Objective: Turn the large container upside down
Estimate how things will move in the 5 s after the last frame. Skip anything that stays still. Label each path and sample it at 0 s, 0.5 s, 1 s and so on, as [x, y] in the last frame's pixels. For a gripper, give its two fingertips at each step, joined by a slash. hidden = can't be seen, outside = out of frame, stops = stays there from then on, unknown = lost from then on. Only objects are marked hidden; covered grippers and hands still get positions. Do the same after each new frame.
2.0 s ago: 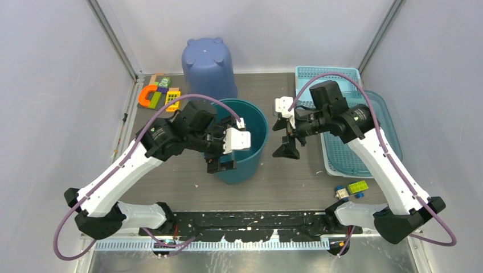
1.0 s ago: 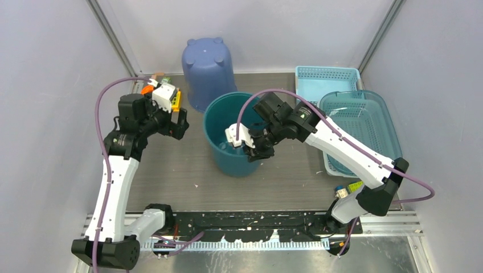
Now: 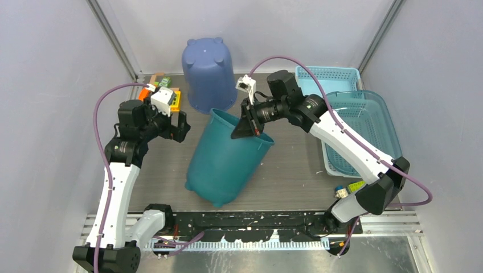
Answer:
teal bucket: [228, 158] [226, 148] [229, 143] [232, 139] [232, 139] [231, 142] [233, 144] [234, 144] [234, 144] [235, 144] [239, 142]
robot's left gripper: [168, 116]/[190, 126] [168, 116]/[190, 125] [170, 117]/[192, 126] [173, 117]/[194, 127] [177, 119]/[197, 128] [179, 120]/[198, 129] [179, 120]/[199, 129] [178, 126]/[195, 141] [183, 149]/[192, 169] [183, 142]/[195, 161] [194, 149]/[199, 158]
robot's right gripper: [232, 135]/[233, 134] [240, 122]/[241, 121] [250, 119]/[251, 118] [253, 121]/[261, 117] [254, 114]/[264, 109] [251, 114]/[258, 109] [255, 114]/[258, 112] [256, 113]/[258, 112] [255, 111]/[257, 109] [254, 109]/[256, 108] [257, 106]/[259, 105]

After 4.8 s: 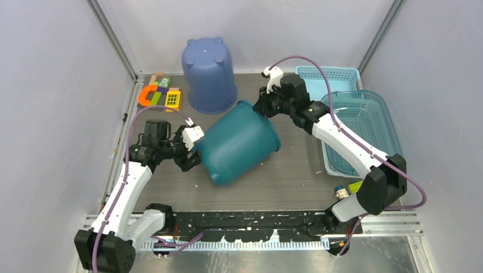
teal bucket: [239, 143] [241, 140] [241, 133] [244, 127] [247, 119] [248, 120] [249, 123] [261, 137] [258, 140] stops
robot's left gripper: [192, 146]/[200, 161] [196, 147]/[200, 152] [196, 132]/[202, 139] [197, 127]/[205, 137] [199, 124]/[208, 134] [204, 119]/[212, 129] [210, 117]/[218, 127] [215, 119]/[222, 130] [216, 120]/[223, 131] [203, 129]/[216, 146] [192, 145]/[207, 160]
robot's right gripper: [255, 108]/[257, 107] [260, 103]/[262, 102] [266, 98]/[268, 98] [273, 96]/[275, 96] [282, 96]/[284, 96] [284, 107]/[285, 107] [283, 117]/[284, 118] [283, 118]/[283, 118] [282, 117]/[282, 117] [284, 105]/[292, 105] [279, 111]/[295, 100]

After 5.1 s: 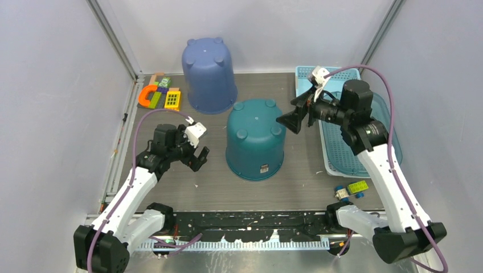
teal bucket: [256, 140] [256, 140] [256, 140] [256, 140] [256, 140] [255, 137] [257, 129] [260, 121] [262, 117] [260, 110] [259, 107]
robot's right gripper: [278, 118]/[291, 101] [270, 147]/[275, 124] [277, 157]/[277, 131] [278, 156]/[277, 131] [263, 150]/[266, 127] [252, 143]/[257, 119] [253, 137]/[259, 113] [252, 125]/[262, 102] [259, 131]/[270, 108] [264, 129]/[275, 106] [269, 122]/[285, 104]

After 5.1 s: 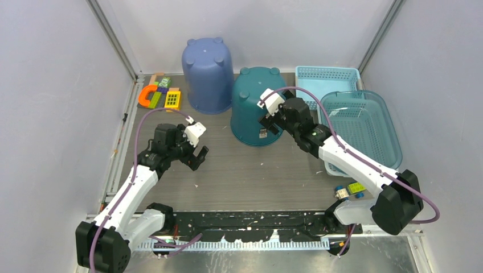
teal bucket: [259, 107] [259, 107] [259, 107] [259, 104] [264, 96] [269, 88] [267, 83] [266, 79] stops
robot's right gripper: [270, 119]/[287, 101] [260, 115]/[273, 91] [251, 113]/[265, 91] [254, 108]/[268, 87] [261, 98]/[275, 79] [260, 89]/[275, 70] [258, 81]/[272, 62] [257, 78]/[271, 59] [257, 78]/[271, 60] [272, 75]/[298, 67] [275, 86]/[300, 91]

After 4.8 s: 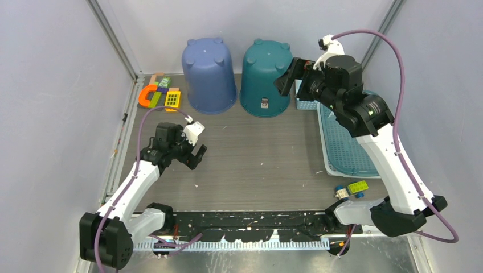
robot's right gripper: [276, 82]/[300, 84] [280, 83]/[306, 90] [275, 89]/[301, 89] [274, 92]/[299, 85] [274, 82]/[297, 78] [277, 67]/[300, 67] [278, 64]/[301, 63] [277, 59]/[300, 57] [273, 61]/[294, 59] [275, 66]/[297, 62] [271, 73]/[292, 68]

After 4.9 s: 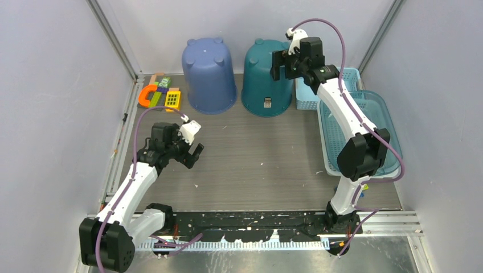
small light blue basket: [328, 88] [328, 88] [328, 88] [328, 88] [328, 88] [328, 88] [328, 88] [333, 91] [338, 87] [348, 64] [346, 56]
large translucent teal basket: [361, 133] [361, 133] [361, 133] [361, 133] [361, 133] [361, 133] [361, 133] [360, 142] [359, 150] stops
white tray: [358, 138] [358, 138] [358, 138] [358, 138] [358, 138] [358, 138] [358, 138] [357, 147] [356, 155] stops
green toy block car: [352, 190] [352, 190] [352, 190] [352, 190] [352, 190] [352, 190] [352, 190] [352, 196] [352, 201] stops
robot's right gripper: [272, 72]/[292, 67] [269, 79]/[289, 74] [278, 86]/[297, 77] [297, 107]/[313, 93] [296, 112]/[309, 100] [296, 109]/[307, 96] [302, 109]/[307, 101] [306, 101]/[306, 101] [308, 97]/[308, 96] [313, 74]/[314, 73] [321, 53]/[322, 51]

